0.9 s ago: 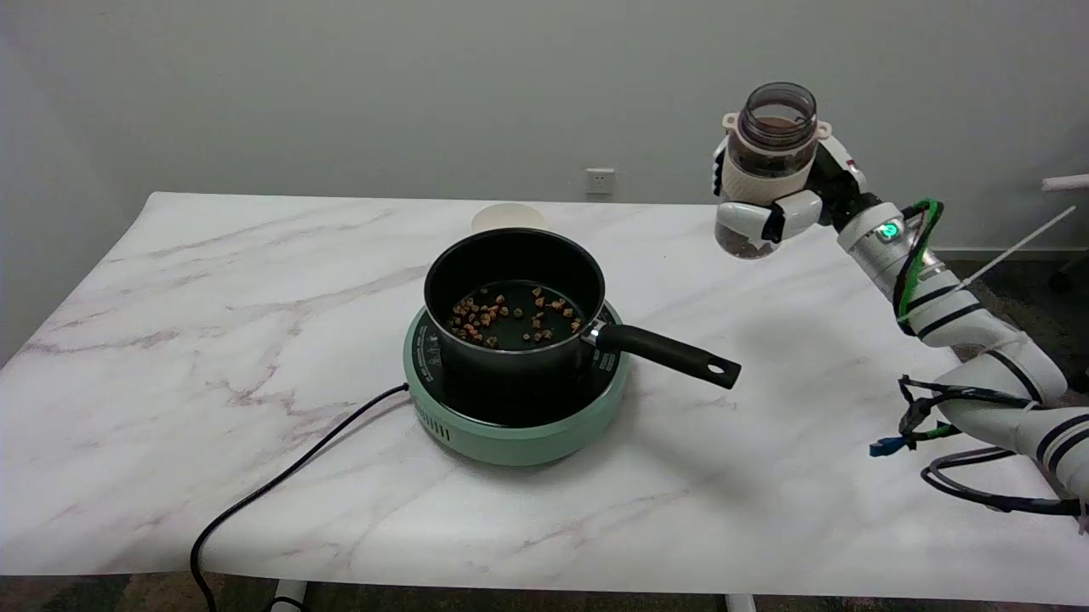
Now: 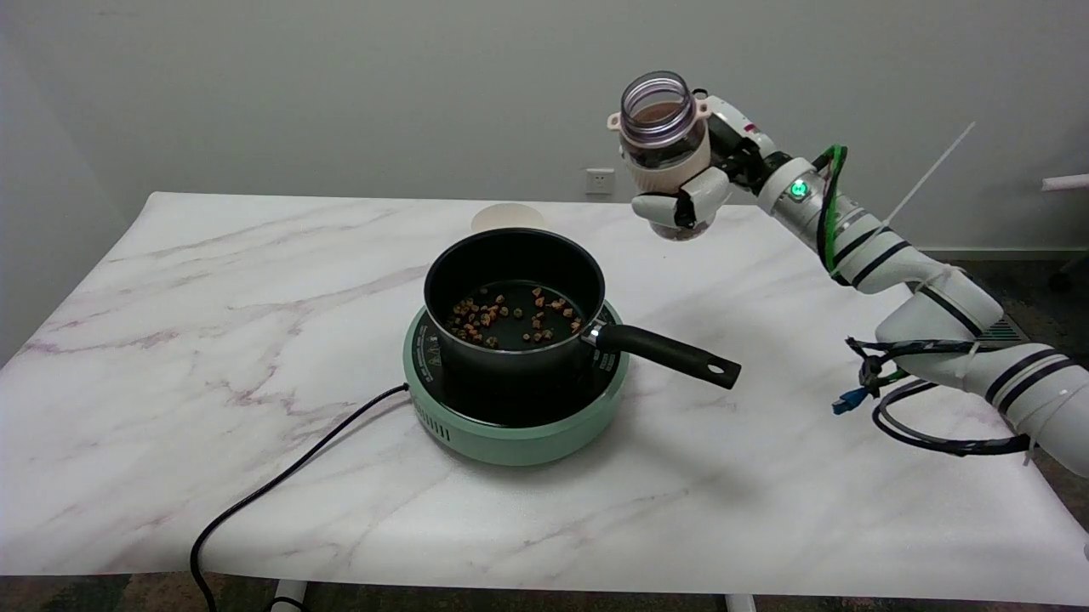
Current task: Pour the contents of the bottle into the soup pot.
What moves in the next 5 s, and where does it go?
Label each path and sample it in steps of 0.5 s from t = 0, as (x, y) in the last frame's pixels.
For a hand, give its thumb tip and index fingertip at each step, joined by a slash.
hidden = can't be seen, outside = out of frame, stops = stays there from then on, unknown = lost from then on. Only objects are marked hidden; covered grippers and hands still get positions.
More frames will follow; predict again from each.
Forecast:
clear bottle with pink sleeve: (667, 156) (649, 166) (631, 177) (628, 188) (624, 182) (616, 177) (607, 173) (601, 168) (606, 161) (615, 147) (621, 135)
white five-fingered robot hand: (635, 204)/(635, 158) (623, 216)/(619, 160) (612, 227)/(604, 163) (623, 238)/(598, 173) (629, 232)/(593, 170) (626, 226)/(581, 166) (620, 223)/(567, 163) (618, 219)/(555, 158) (622, 212)/(554, 154) (634, 196)/(561, 142) (642, 184)/(564, 132)

